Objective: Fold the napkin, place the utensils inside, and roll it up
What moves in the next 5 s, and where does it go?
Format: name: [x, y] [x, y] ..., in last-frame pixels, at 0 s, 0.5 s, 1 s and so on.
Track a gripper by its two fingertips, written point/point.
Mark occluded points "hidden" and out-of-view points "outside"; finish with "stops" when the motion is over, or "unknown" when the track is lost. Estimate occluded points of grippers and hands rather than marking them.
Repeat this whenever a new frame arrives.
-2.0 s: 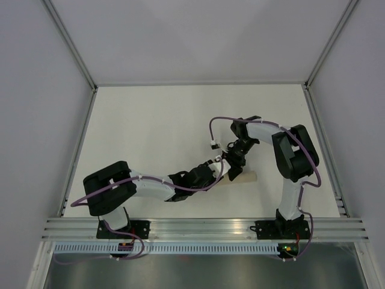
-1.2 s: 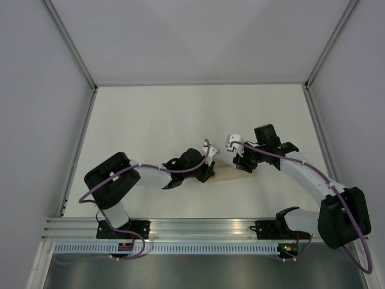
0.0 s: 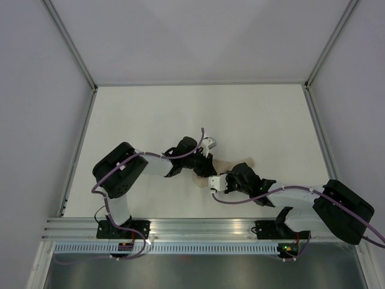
beige rolled napkin: [223, 170] [222, 172] [217, 178] stops
robot's left gripper: [215, 172]/[216, 174] [211, 171]/[214, 174] [190, 147]/[197, 149] [169, 134]/[177, 135] [210, 165]/[215, 172] [218, 179]/[223, 190] [217, 180]/[219, 185] [220, 183]/[220, 183] [220, 183]/[220, 183] [221, 180]/[221, 180] [220, 179]/[220, 179]
robot's right gripper: [227, 175]/[227, 172] [224, 176]/[224, 175] [220, 181]/[220, 181] [220, 181]/[220, 180] [220, 181]/[220, 181] [220, 181]/[220, 181] [220, 182]/[220, 182] [222, 181]/[222, 180] [228, 150]/[230, 145] [244, 153]/[247, 146] [235, 179]/[235, 168]

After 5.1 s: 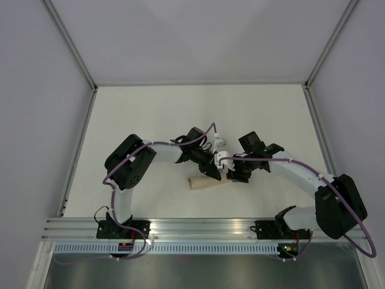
beige rolled napkin: [220, 179] [217, 178] [215, 175] [212, 172] [216, 174] [217, 174] [217, 174] [217, 174] [218, 171] [219, 167] [215, 151]
robot's left gripper: [220, 179]/[220, 179] [219, 176]/[219, 176] [211, 167]/[215, 170] [196, 159]/[202, 162] [189, 143]/[196, 147] [214, 165]/[220, 175] [215, 169]/[219, 180] [219, 169]/[222, 178] [220, 171]/[220, 173] [220, 164]/[221, 166] [216, 149]/[218, 149]
robot's right gripper: [233, 180]/[232, 169] [229, 177]/[229, 174] [226, 172]/[225, 169] [222, 172]/[221, 170] [228, 176]/[228, 175] [229, 177]/[229, 176] [229, 177]/[229, 176] [229, 178]/[229, 176] [229, 168]/[232, 162] [244, 132]/[254, 124] [257, 119]/[271, 110]

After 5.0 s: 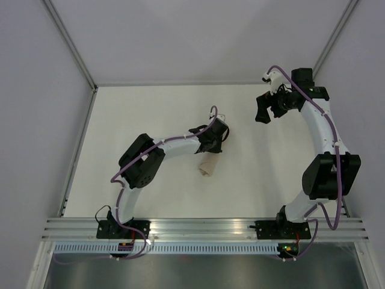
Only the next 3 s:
robot's left gripper: [216, 149]/[218, 150] [216, 145]/[220, 145] [211, 147]/[221, 146] [209, 145]/[222, 145] [178, 130]/[197, 130] [158, 142]/[178, 145] [154, 144]/[174, 149]
robot's right gripper: [257, 119]/[271, 110] [257, 120]/[271, 111] [257, 123]/[271, 113] [256, 127]/[270, 118] [262, 122]/[278, 115] [268, 125]/[287, 120] [267, 127]/[287, 122]

